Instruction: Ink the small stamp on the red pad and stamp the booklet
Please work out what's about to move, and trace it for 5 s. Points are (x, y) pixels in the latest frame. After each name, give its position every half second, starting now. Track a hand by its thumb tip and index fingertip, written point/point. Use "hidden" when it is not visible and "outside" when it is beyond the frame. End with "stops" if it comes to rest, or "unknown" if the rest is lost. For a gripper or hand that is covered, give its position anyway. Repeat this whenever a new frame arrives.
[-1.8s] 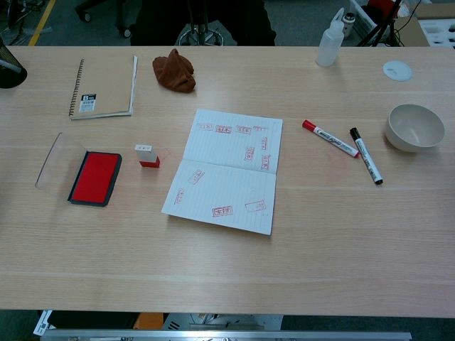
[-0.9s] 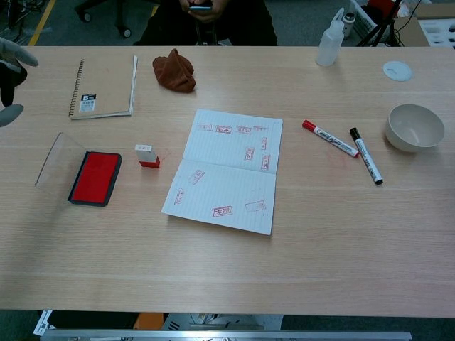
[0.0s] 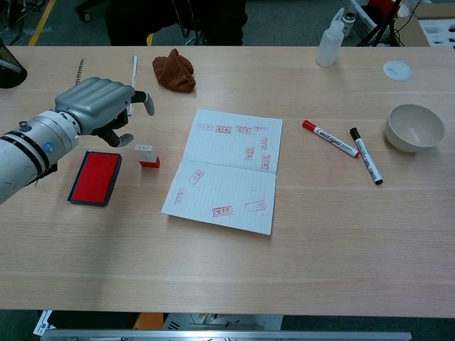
grey five-fingered robot hand: (132, 137)/(151, 114) (143, 152)/(164, 131) (135, 158)/(156, 139) (129, 165)/(150, 147) (127, 172)/(149, 155) (131, 170)/(151, 155) (138, 167)/(152, 156) (140, 165)/(149, 157) stops

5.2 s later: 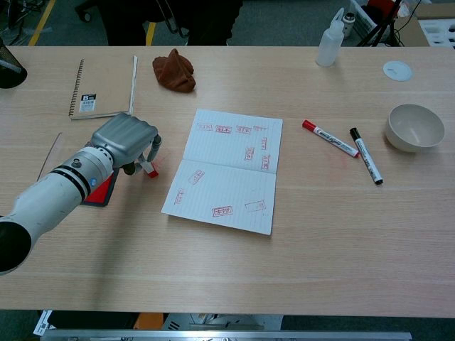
small white and red stamp: (147, 164) (134, 152) (100, 156) (91, 162) (91, 164) (90, 164) (85, 164) (85, 165) (117, 156) (169, 163) (196, 180)
grey five-fingered robot hand: (141, 166)/(149, 161) (128, 153)/(136, 148) (93, 156)/(102, 151) (84, 162)/(93, 157) (85, 165)/(95, 160) (83, 164)/(93, 160) (79, 165)/(89, 160) (78, 164)/(88, 159) (109, 154)/(118, 149) (160, 161)/(170, 156) (188, 178)/(198, 173)

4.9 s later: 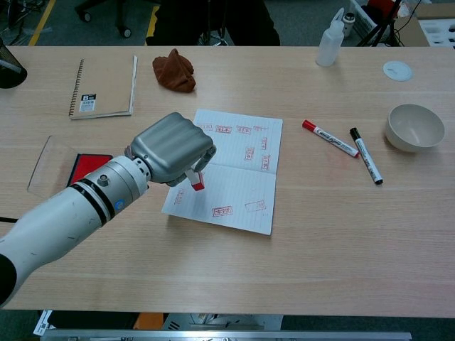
small white and red stamp: (195, 178) (200, 189) (200, 195) (201, 196) (201, 197) (201, 197) (191, 184) (167, 165) (143, 168) (136, 164) (135, 163)
grey five-fingered robot hand: (186, 175)/(196, 170) (193, 188)/(204, 183) (193, 193)/(204, 189) (194, 194)/(205, 191) (195, 195)/(206, 192) (194, 195)/(205, 192) (184, 182)/(194, 178) (160, 164)/(169, 159) (136, 166)/(146, 161) (130, 164)/(139, 158) (127, 164)/(137, 154)

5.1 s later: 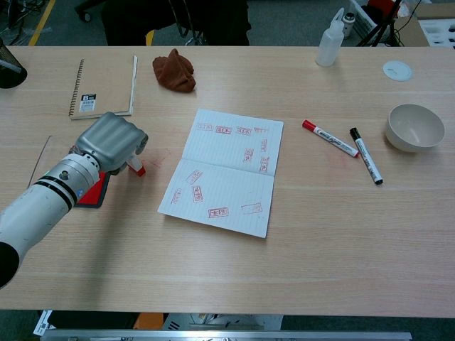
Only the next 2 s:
grey five-fingered robot hand: (126, 164)/(137, 153) (112, 149)/(130, 127) (59, 116)/(69, 82) (5, 94)/(0, 57) outside

